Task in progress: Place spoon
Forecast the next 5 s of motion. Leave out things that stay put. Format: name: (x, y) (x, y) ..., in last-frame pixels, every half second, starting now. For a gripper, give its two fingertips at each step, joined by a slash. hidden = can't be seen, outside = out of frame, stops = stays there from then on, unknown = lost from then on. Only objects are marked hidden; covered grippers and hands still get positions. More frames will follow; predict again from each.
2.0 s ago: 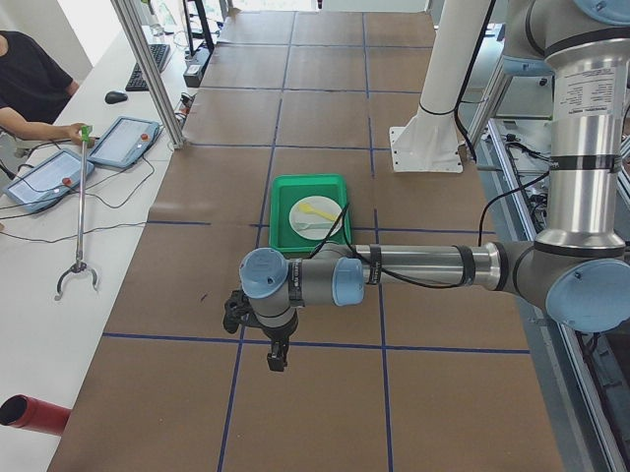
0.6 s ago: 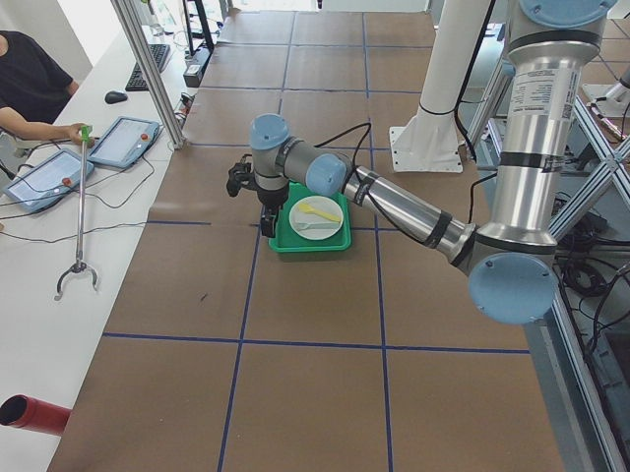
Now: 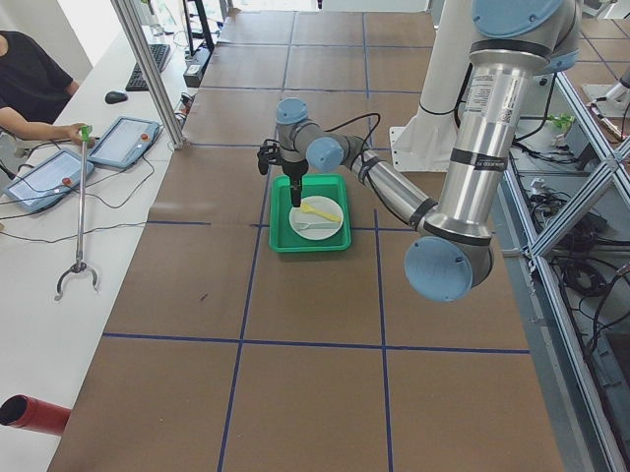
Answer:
yellow plastic spoon: (317, 211) (317, 211) (317, 211) (317, 211) (317, 212) (318, 212) (318, 212) (318, 210) (316, 208) (313, 200) (309, 188)
robot's left gripper: (296, 207)/(297, 185) (311, 214)/(311, 194) (317, 217)/(317, 200) (316, 221)/(317, 205) (317, 219)/(317, 205) (317, 218)/(318, 205) (319, 217)/(319, 206) (319, 216)/(319, 209) (318, 213)/(318, 211) (318, 207)/(318, 205) (313, 192)/(313, 191)

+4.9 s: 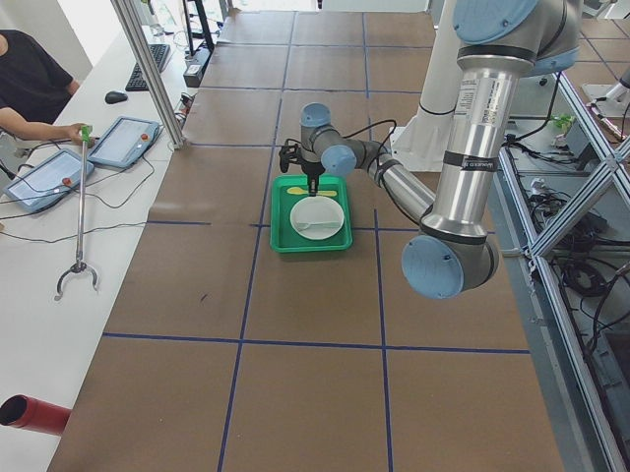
yellow plastic spoon: (310, 192) (306, 177) (307, 174) (312, 179) (313, 183) (312, 187) (311, 191) stops
robot's left gripper: (313, 197)/(313, 195) (311, 183)/(311, 181) (310, 174)/(310, 172) (314, 183)/(314, 181) (316, 186)/(316, 184) (314, 189)/(314, 187) (314, 191)/(313, 180) (302, 178)/(303, 160) (274, 170)/(279, 149) (243, 229)/(254, 205) (246, 316)/(259, 285)

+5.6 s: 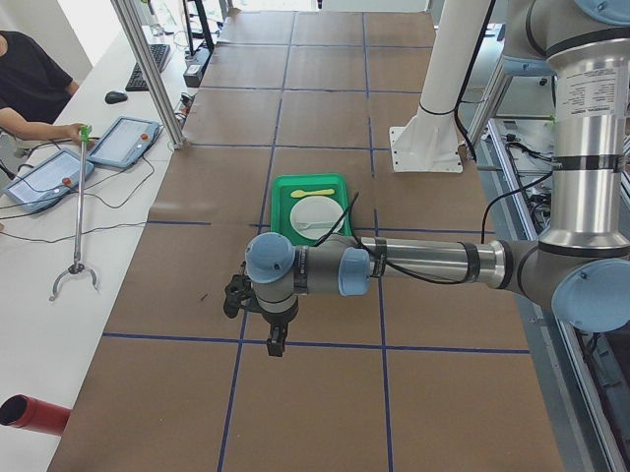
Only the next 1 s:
robot's left gripper: (279, 347)/(287, 312) (289, 357)/(295, 320) (290, 357)/(296, 321)

